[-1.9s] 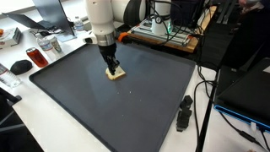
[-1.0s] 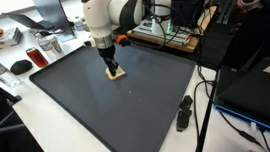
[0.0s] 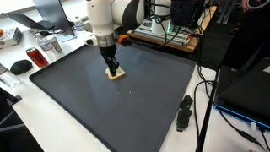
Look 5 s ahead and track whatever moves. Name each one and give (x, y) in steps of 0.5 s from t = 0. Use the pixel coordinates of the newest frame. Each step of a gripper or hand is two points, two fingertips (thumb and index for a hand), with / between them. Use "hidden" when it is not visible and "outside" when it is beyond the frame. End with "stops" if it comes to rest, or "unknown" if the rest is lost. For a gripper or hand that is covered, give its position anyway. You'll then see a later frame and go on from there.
gripper: (112, 72)/(114, 73) (112, 72)/(114, 73) (112, 72)/(114, 73) (112, 72)/(114, 73) (113, 71)/(114, 73) (114, 70)/(116, 71) (115, 65)/(117, 67) (115, 61)/(117, 62) (118, 59)/(121, 62) (121, 59)/(123, 62) (122, 63)/(124, 66)

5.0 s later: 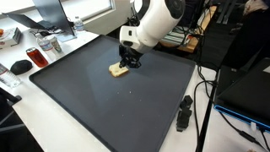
human hand: outside outside outside (259, 7)/(251, 19) (243, 8)/(230, 19) (225, 3)/(216, 10) (218, 1)/(211, 4) outside outside outside outside
gripper: (122, 63)/(124, 66) (120, 67)/(123, 70) (115, 68)/(118, 71) (112, 68)/(115, 70) (109, 67)/(111, 69) (104, 66)/(106, 68) (101, 65)/(102, 66) (102, 65)/(103, 66) (103, 66)/(104, 66) (108, 58)/(110, 58) (112, 52)/(114, 52)

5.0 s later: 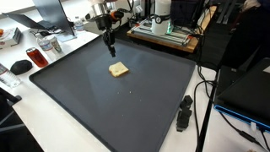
human hand: outside outside outside outside outside outside outside outside (251, 1)/(246, 3) (249, 1)/(243, 3) (246, 1)/(240, 2)
gripper: (112, 52)/(114, 52) (115, 49)/(116, 50) (118, 49)/(120, 50) (123, 51)/(125, 51) (120, 48)/(122, 49) (119, 46)/(122, 47) (118, 54)/(121, 56) (117, 60)/(118, 62) (116, 64)/(118, 66) stops

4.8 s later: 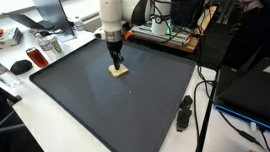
gripper: (116, 65)/(118, 67) (116, 65)/(118, 67) (116, 66)/(118, 67) (116, 66)/(118, 67) (116, 66)/(118, 67) (115, 66)/(118, 67) (115, 66)/(118, 67) (115, 66)/(118, 67) (116, 64)/(118, 66) (116, 60)/(118, 61) (115, 57)/(117, 59)

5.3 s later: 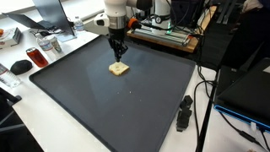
human hand: outside outside outside outside (265, 9)/(258, 18) (252, 14)/(241, 27) (234, 16)/(223, 26) (225, 14)/(215, 23) outside outside outside
gripper: (117, 57)/(119, 58) (119, 56)/(121, 58) (121, 58)/(123, 61) (119, 62)/(122, 65) (115, 64)/(118, 67) (111, 66)/(114, 68) (106, 66)/(109, 68) (104, 67)/(107, 68) (103, 67)/(105, 67) (101, 65)/(102, 65) (101, 64)/(102, 64)

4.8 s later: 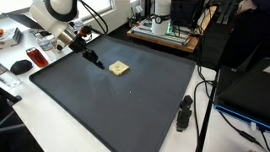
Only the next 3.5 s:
gripper: (100, 65)/(101, 65) (103, 62)/(105, 61) (107, 57)/(108, 57) (111, 54)/(112, 54) (114, 50)/(115, 50) (118, 49)/(120, 49) (120, 48)/(123, 49) (120, 40)/(123, 41)

